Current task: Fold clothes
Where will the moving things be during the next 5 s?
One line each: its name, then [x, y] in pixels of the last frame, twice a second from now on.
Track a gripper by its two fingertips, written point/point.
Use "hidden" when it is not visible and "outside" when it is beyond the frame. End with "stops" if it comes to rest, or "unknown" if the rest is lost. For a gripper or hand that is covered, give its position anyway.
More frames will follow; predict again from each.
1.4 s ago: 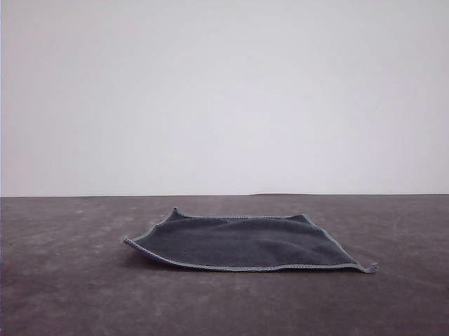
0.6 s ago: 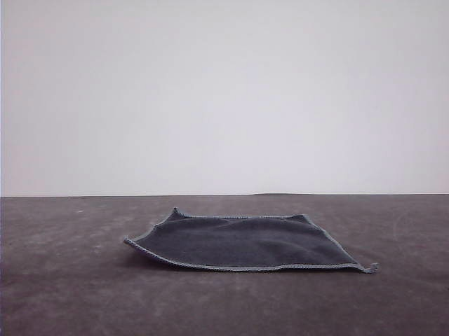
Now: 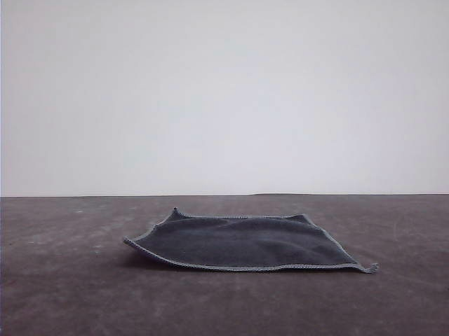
robot's left gripper: outside outside [74, 107]/[74, 107] [79, 113]/[107, 95] [75, 118]/[107, 95] [104, 170]/[137, 142] [146, 205]/[174, 184] [168, 220]/[193, 200] [183, 218]/[205, 197] [183, 218]/[205, 197] [187, 218]/[191, 215]
robot's right gripper: outside outside [397, 137]/[398, 137] [369, 121]/[394, 136] [374, 112]/[400, 130] [347, 142]/[372, 162] [308, 194]/[328, 212] [303, 198]/[322, 215] [306, 202]/[323, 220] [282, 202]/[296, 220] [290, 217]/[291, 218]

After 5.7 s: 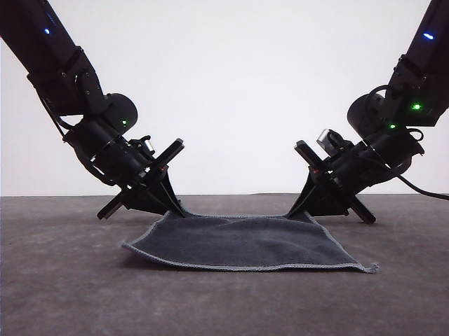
purple and gray cloth: [241, 242] [237, 232] [239, 232] [238, 237] [238, 242] [237, 247] [237, 247] [237, 247] [237, 247] [236, 247] [221, 240]
robot's left gripper: [184, 217]/[184, 217] [180, 193]/[181, 193] [172, 196]/[172, 196] [171, 204]/[172, 204] [152, 224]/[172, 207] [129, 136]/[149, 114] [70, 76]/[90, 61] [37, 116]/[57, 104] stops
robot's right gripper: [288, 217]/[288, 217] [289, 202]/[289, 202] [291, 199]/[291, 199] [306, 191]/[306, 191] [300, 228]/[312, 238] [320, 133]/[332, 145] [368, 65]/[381, 74] [377, 90]/[391, 101] [341, 192]/[370, 211] [310, 239]/[336, 260] [327, 258]/[327, 258]

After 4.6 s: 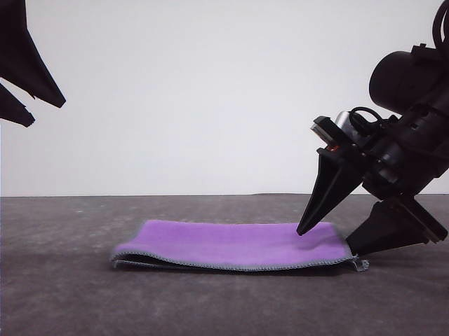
purple and gray cloth: [236, 246] [216, 238] [197, 230] [179, 232] [170, 239] stops
robot's left gripper: [38, 115]/[58, 103] [38, 115]/[58, 103] [38, 115]/[58, 103] [38, 115]/[58, 103] [38, 115]/[57, 103] [38, 115]/[58, 103] [38, 115]/[57, 103] [48, 109]/[48, 109] [25, 120]/[25, 120] outside outside
robot's right gripper: [304, 240]/[324, 257] [326, 254]/[326, 254] [233, 162]/[233, 162] [145, 192]/[157, 204] [182, 128]/[205, 152] [332, 122]/[355, 128] [356, 147]/[380, 153] [367, 149]/[368, 149] stops

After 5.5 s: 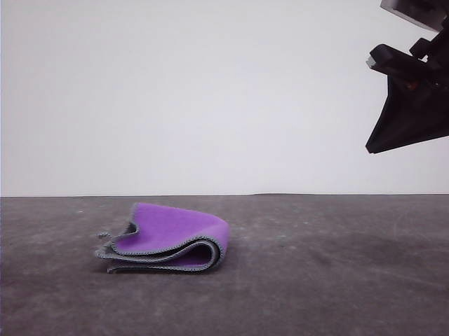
robot's right gripper: [367, 147]/[368, 148] outside outside stops

